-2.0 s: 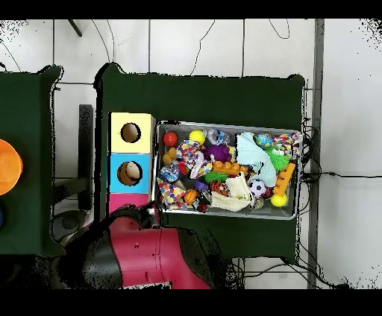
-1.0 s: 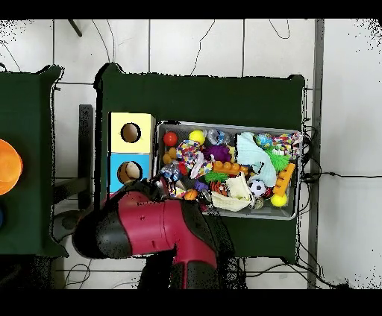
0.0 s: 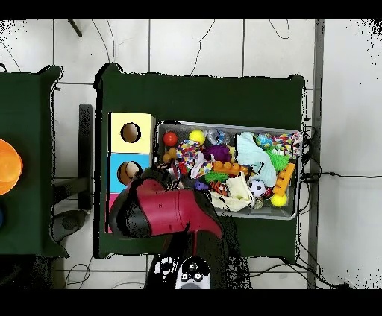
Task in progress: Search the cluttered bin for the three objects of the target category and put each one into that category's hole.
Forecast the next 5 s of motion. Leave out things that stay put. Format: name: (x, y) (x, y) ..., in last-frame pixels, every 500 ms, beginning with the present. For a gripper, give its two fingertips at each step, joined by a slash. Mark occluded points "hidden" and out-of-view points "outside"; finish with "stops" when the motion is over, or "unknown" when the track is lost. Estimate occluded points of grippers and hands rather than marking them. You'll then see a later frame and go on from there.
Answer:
gripper: (161, 163)/(173, 159) (166, 163)/(178, 159) (173, 166)/(184, 162) (174, 164)/(185, 161) (176, 164)/(187, 161) (174, 174)/(185, 171) (172, 180)/(183, 177) (166, 179)/(177, 176) (161, 178)/(172, 175) (161, 182)/(172, 179) (162, 187)/(173, 184)

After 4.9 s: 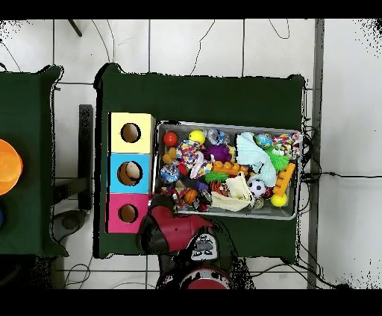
gripper: (162, 187)/(172, 184) (166, 188)/(176, 185) (172, 189)/(182, 186) (176, 187)/(187, 185) (174, 181)/(185, 179) (170, 179)/(181, 177) (164, 179)/(175, 177) (163, 179)/(174, 177) (163, 179)/(174, 177) (163, 179)/(174, 178) (162, 181)/(173, 180)

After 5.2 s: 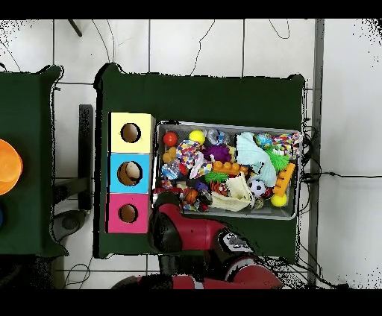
gripper: (161, 181)/(173, 181) (161, 182)/(173, 182) (162, 183)/(173, 182) (166, 183)/(177, 183) (167, 180)/(179, 180) (169, 175)/(180, 175) (164, 175)/(175, 175) (161, 176)/(172, 176) (161, 175)/(172, 176) (161, 173)/(173, 174) (163, 173)/(175, 174)

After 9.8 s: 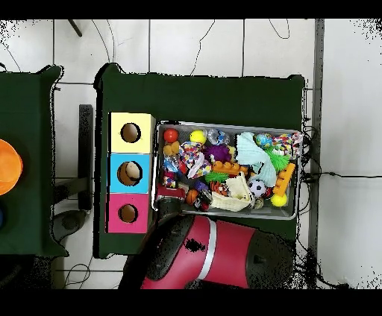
gripper: (164, 172)/(174, 173) (163, 172)/(174, 173) (162, 173)/(173, 173) (161, 173)/(172, 174) (162, 174)/(173, 174) (167, 174)/(167, 174) (167, 174)/(167, 174) (165, 174)/(175, 174) (165, 174)/(175, 174) (167, 173)/(178, 173) (174, 172)/(185, 174)

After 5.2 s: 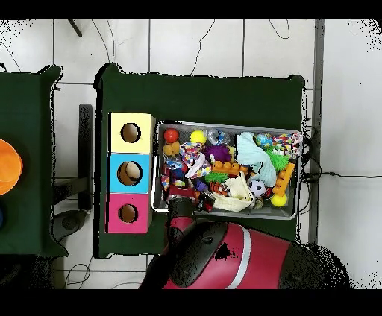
gripper: (174, 172)/(184, 174) (172, 173)/(182, 175) (171, 174)/(181, 175) (162, 180)/(172, 181) (160, 186)/(171, 187) (159, 193)/(170, 194) (158, 203)/(170, 204) (162, 204)/(173, 205) (168, 203)/(180, 204) (171, 210)/(182, 212) (168, 206)/(179, 207)

